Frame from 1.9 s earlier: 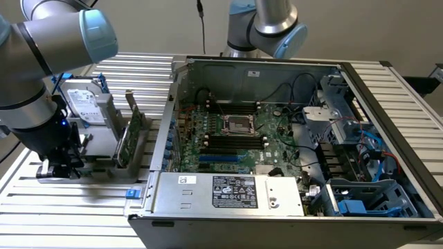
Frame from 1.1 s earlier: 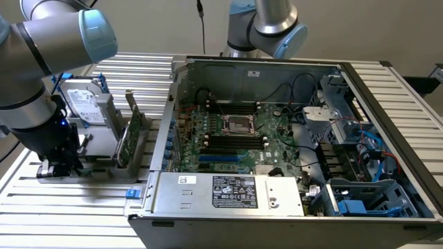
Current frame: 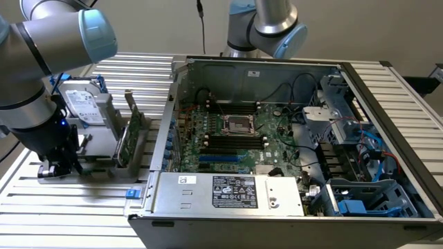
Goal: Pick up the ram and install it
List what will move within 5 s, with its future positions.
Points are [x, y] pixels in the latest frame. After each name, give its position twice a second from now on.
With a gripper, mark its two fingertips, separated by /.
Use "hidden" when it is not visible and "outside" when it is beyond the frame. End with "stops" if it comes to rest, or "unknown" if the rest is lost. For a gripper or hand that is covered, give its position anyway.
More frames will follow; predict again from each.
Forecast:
green RAM stick: [76, 172] [76, 172] [76, 172] [75, 171] [74, 170] [71, 167] [66, 162] [61, 157] [58, 151] [55, 144] [54, 139]
gripper: [76, 172]/[75, 173] [76, 172]/[75, 173] [76, 171]/[75, 173] [76, 171]/[75, 173] [75, 169]/[74, 171] [73, 166]/[72, 168] [70, 162]/[69, 163] [66, 156]/[65, 158] [61, 149]/[60, 151] [56, 142]/[55, 144] [55, 137]/[54, 139]

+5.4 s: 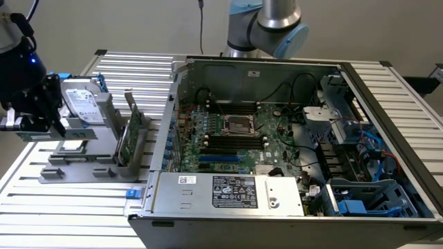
green RAM stick: [56, 135] [63, 131] [69, 127] [77, 123] [87, 120] [96, 116] [105, 113] [113, 109] [124, 107] [136, 105] [150, 103]
gripper: [59, 133]/[58, 135] [65, 129]/[64, 131] [73, 125]/[72, 127] [81, 121]/[80, 123] [89, 118]/[89, 120] [99, 114]/[98, 116] [108, 111]/[107, 113] [117, 107]/[117, 109] [128, 104]/[127, 106] [141, 102]/[140, 104] [154, 101]/[154, 103]

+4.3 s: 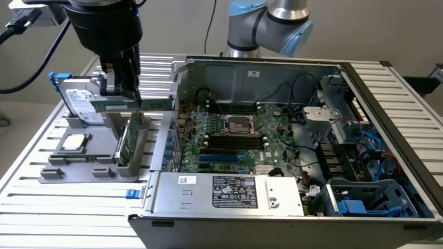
green RAM stick: [131, 105] [145, 104] [158, 102] [172, 101] [186, 101] [199, 100] [213, 99] [222, 100] [231, 102] stops
gripper: [135, 103]/[135, 105] [149, 101]/[148, 103] [162, 100]/[162, 102] [175, 99]/[175, 101] [188, 98]/[188, 100] [202, 97]/[202, 99] [215, 97]/[215, 99] [227, 98]/[228, 100] [234, 100]/[234, 102] stops

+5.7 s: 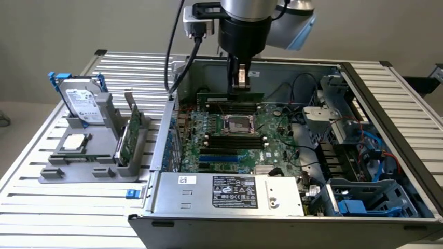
green RAM stick: [230, 98] [235, 97] [239, 96] [242, 97] [242, 98] [242, 99] [242, 100] [242, 100] [242, 100] [241, 103] [241, 106]
gripper: [232, 96]/[232, 97] [232, 93]/[233, 94] [239, 93]/[239, 95] [244, 95]/[244, 96] [244, 96]/[244, 97] [244, 97]/[244, 99] [244, 98]/[244, 99] [244, 98]/[244, 99] [244, 98]/[244, 99] [244, 98]/[244, 99] [243, 102]/[243, 103]

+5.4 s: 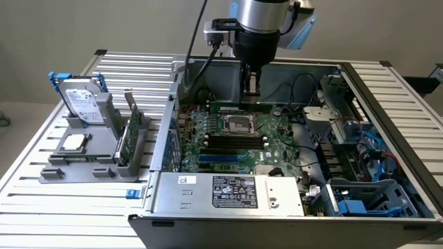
green RAM stick: [241, 108] [241, 113] [241, 117] [241, 122] [240, 126] [239, 129] [239, 131] [238, 134] [238, 136] stops
gripper: [243, 106]/[243, 107] [243, 112]/[243, 113] [243, 118]/[243, 119] [243, 121]/[243, 123] [242, 124]/[242, 125] [242, 127]/[242, 128] [241, 129]/[241, 131] [241, 132]/[241, 134] [240, 135]/[240, 136] stops

